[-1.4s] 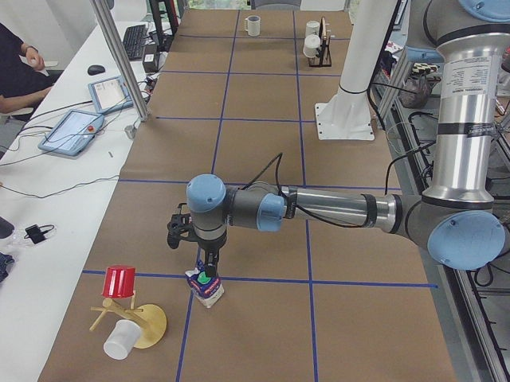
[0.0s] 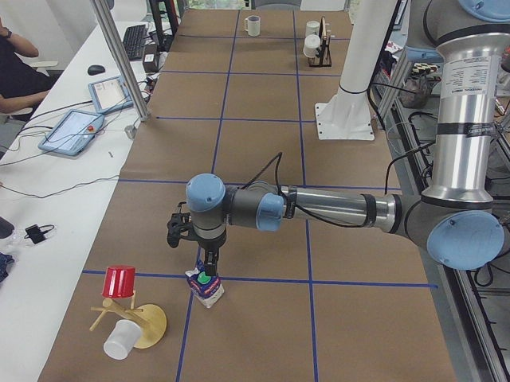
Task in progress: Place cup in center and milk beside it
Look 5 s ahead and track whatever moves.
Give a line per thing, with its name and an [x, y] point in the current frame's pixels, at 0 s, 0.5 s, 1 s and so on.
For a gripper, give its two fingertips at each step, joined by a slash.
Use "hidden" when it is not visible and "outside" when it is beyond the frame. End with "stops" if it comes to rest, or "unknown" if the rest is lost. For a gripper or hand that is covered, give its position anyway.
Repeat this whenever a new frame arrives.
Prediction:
white mug: [253, 25] [253, 25] [253, 25] [253, 25] [253, 25] [245, 23] [230, 18] [219, 29] [212, 54] [210, 77] [220, 95]
robot's left gripper: [213, 272]/[216, 244] [211, 270]/[215, 242] [210, 268]/[214, 240] [209, 267]/[213, 240] [209, 268]/[213, 240] [209, 268]/[213, 241] [209, 267]/[213, 239] [209, 266]/[213, 239] [204, 273]/[208, 245] [200, 274]/[204, 246] [198, 273]/[202, 246]
robot's right gripper: [249, 9]/[251, 2] [255, 15]/[254, 7] [254, 18]/[254, 11] [253, 20]/[254, 13] [255, 22]/[256, 16] [256, 21]/[256, 21] [241, 15]/[241, 15] [216, 14]/[216, 14] [211, 43]/[211, 42] [213, 72]/[213, 71] [225, 91]/[225, 91]

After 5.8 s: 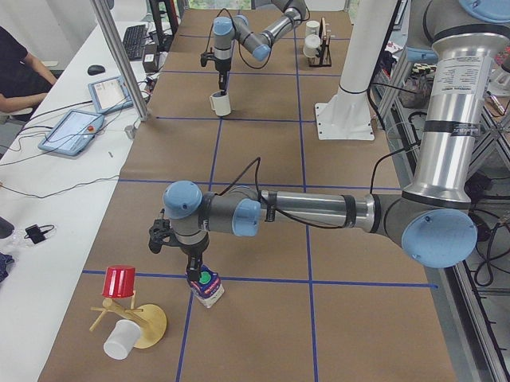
milk carton with green cap: [206, 287] [206, 287] [206, 287] [206, 287] [206, 287] [206, 287] [206, 287] [206, 287] [206, 287] [205, 279] [204, 249]
robot's left gripper: [198, 276]/[202, 248] [192, 269]/[197, 241] [194, 269]/[199, 242] [191, 269]/[198, 242] [188, 274]/[204, 249] [186, 279]/[206, 256] [187, 287]/[208, 264] [190, 294]/[209, 270] [191, 292]/[210, 269] [196, 283]/[205, 271] [191, 245]/[200, 235]
robot's right gripper: [223, 97]/[224, 95] [215, 87]/[218, 80] [207, 61]/[212, 56] [213, 49]/[217, 44] [220, 46]/[225, 41] stops

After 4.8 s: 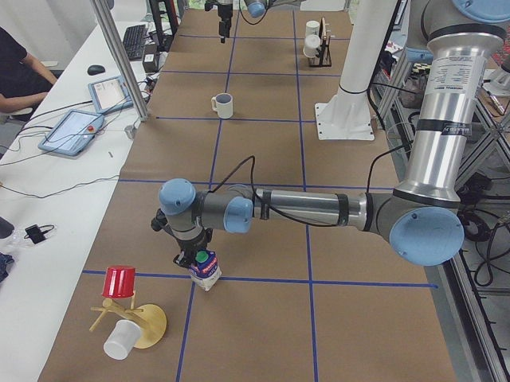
milk carton with green cap: [204, 270] [203, 222] [203, 174] [208, 140] [216, 112] [219, 111] stops
robot's left gripper: [195, 266]/[204, 255] [185, 221]/[193, 211] [192, 169]/[196, 160] [205, 127]/[208, 120] [214, 108]/[215, 101] [218, 104]/[219, 97] [219, 104]/[220, 93] [214, 101]/[215, 86] [208, 129]/[211, 113] [198, 188]/[206, 168] [197, 254]/[206, 228]
robot's right gripper: [224, 46]/[229, 41] [224, 46]/[229, 41] [224, 47]/[229, 41] [225, 47]/[229, 42] [225, 47]/[229, 42] [225, 47]/[229, 41] [225, 46]/[229, 41] [225, 45]/[229, 40] [226, 42]/[229, 36] [234, 27]/[236, 21] [241, 17]/[245, 12]

